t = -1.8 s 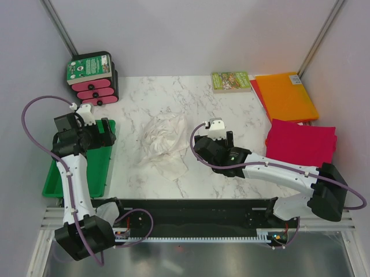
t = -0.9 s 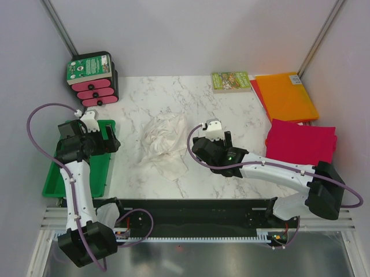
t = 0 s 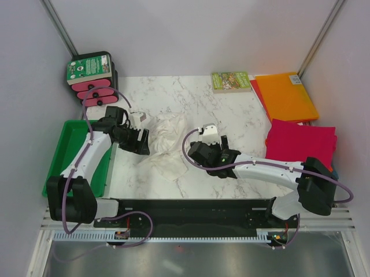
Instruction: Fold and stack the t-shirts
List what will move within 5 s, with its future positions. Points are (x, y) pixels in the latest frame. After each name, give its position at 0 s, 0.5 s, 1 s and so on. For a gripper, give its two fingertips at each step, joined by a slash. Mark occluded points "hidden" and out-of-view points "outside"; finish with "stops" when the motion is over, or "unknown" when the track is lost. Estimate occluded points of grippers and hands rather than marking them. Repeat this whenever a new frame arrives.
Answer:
white t-shirt: (165, 144) (165, 144) (166, 144) (158, 139) (152, 137) (140, 131) (131, 134) (124, 138) (129, 139) (139, 139) (154, 131)
robot's left gripper: (136, 149)/(149, 153) (140, 158)/(150, 161) (143, 156)/(143, 156) (124, 121)/(124, 121) (105, 114)/(105, 114) (80, 101)/(80, 101) (66, 97)/(66, 97) (73, 106)/(73, 106) (79, 113)/(79, 113) (77, 106)/(77, 106) (82, 96)/(82, 96)
robot's right gripper: (201, 154)/(221, 150) (200, 154)/(219, 150) (200, 155)/(219, 150) (180, 146)/(199, 141) (191, 131)/(208, 130) (179, 112)/(196, 112) (177, 145)/(193, 142) (162, 134)/(177, 131) (161, 137)/(172, 136) (192, 107)/(192, 107) (244, 84)/(244, 84)

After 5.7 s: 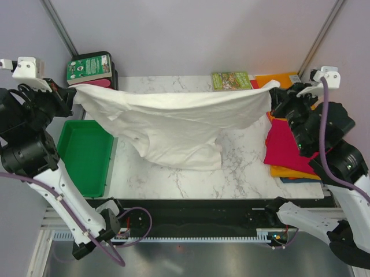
white t-shirt: (173, 121) (172, 142) (172, 128) (182, 123) (185, 122) (186, 121) (186, 121) (186, 121) (186, 121) (186, 122) (187, 126)
robot's left gripper: (74, 88)/(74, 88) (85, 99)/(85, 99) (102, 84)/(102, 84) (108, 84)/(125, 82) (170, 133)/(180, 142) (183, 162)/(189, 171) (198, 157)/(203, 166) (205, 155)/(212, 164) (206, 156)/(211, 163) (206, 160)/(206, 160) (159, 156)/(159, 156)
robot's right gripper: (272, 86)/(272, 86) (281, 94)/(281, 94) (248, 97)/(248, 97) (231, 85)/(251, 88) (223, 120)/(243, 122) (227, 127)/(246, 130) (225, 131)/(243, 134) (230, 132)/(249, 135) (233, 135)/(252, 138) (233, 137)/(252, 140) (228, 138)/(246, 142)

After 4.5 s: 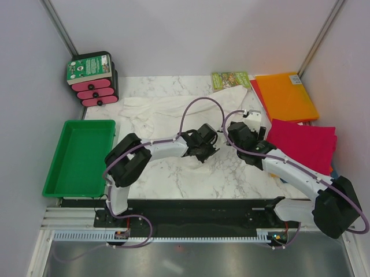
white t-shirt: (186, 122) (187, 126) (179, 130) (174, 129) (170, 124) (167, 121) (172, 137) (175, 147) stops
robot's left gripper: (207, 159)/(207, 159) (162, 156)/(162, 156) (144, 152)/(144, 152) (147, 151)/(147, 151) (146, 153)/(146, 153) (123, 115)/(123, 115) (129, 148)/(129, 148) (128, 148)/(128, 148) (128, 151)/(128, 151) stops
robot's right gripper: (234, 137)/(253, 140) (229, 138)/(247, 142) (228, 144)/(235, 145) (209, 151)/(220, 150) (215, 151)/(215, 151) (226, 98)/(226, 98) (230, 148)/(241, 149) (223, 150)/(235, 150) (224, 157)/(234, 157) (227, 151)/(228, 151) (227, 147)/(228, 147)

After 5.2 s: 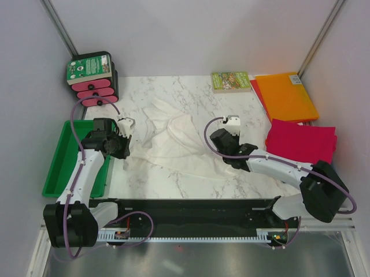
white t-shirt: (175, 147) (175, 147) (175, 147) (177, 143) (180, 137) (183, 145) (185, 153) stops
robot's left gripper: (129, 153)/(129, 153) (129, 153)/(129, 153) (129, 153)/(129, 153) (126, 140)/(126, 140) (112, 111)/(112, 111) (121, 154)/(121, 154) (123, 162)/(123, 162) (123, 163)/(123, 163) stops
robot's right gripper: (222, 143)/(230, 143) (222, 149)/(228, 148) (228, 155)/(228, 155) (227, 118)/(227, 118) (262, 82)/(262, 82) (252, 147)/(252, 147) (245, 148)/(256, 150) (238, 164)/(245, 166) (234, 166)/(241, 168) (235, 170)/(241, 171) (238, 170)/(238, 170)

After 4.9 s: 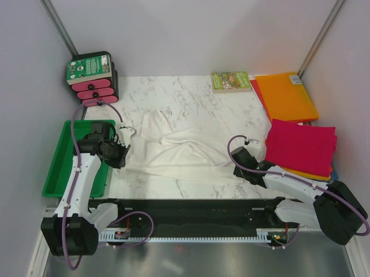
white t-shirt: (185, 153) (184, 146) (184, 127) (189, 124) (195, 122) (197, 124) (195, 129) (202, 128) (176, 124) (179, 93) (183, 84)
robot's left gripper: (124, 165)/(124, 165) (122, 149)/(122, 149) (105, 97)/(105, 97) (81, 83)/(81, 83) (78, 88)/(78, 88) (106, 110)/(106, 110) (109, 116)/(109, 116) (105, 117)/(105, 117) (77, 118)/(77, 118) (124, 60)/(124, 60) (107, 50)/(107, 50)
robot's right gripper: (237, 170)/(238, 170) (237, 142)/(237, 142) (260, 79)/(260, 79) (299, 78)/(299, 78) (318, 68)/(318, 68) (278, 58)/(278, 58) (276, 70)/(276, 70) (284, 81)/(284, 81) (300, 86)/(300, 86) (251, 74)/(251, 74) (259, 65)/(259, 65)

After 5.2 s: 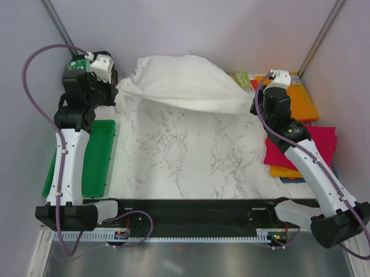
white t-shirt: (185, 85) (184, 138) (184, 151) stops
robot's left gripper: (117, 90)/(117, 90) (125, 143)/(125, 143) (128, 158)/(128, 158) (131, 156)/(131, 156) (129, 158)/(129, 158) (131, 156)/(131, 156) (132, 156)/(132, 156) (132, 156)/(132, 156) (132, 156)/(132, 156) (133, 158)/(133, 158) (124, 138)/(124, 138)
robot's right gripper: (256, 98)/(256, 98) (257, 130)/(257, 130) (256, 145)/(256, 145) (252, 149)/(252, 149) (254, 152)/(254, 152) (251, 152)/(257, 153) (250, 165)/(253, 166) (250, 161)/(254, 163) (249, 160)/(251, 161) (250, 159)/(250, 159) (257, 120)/(257, 120)

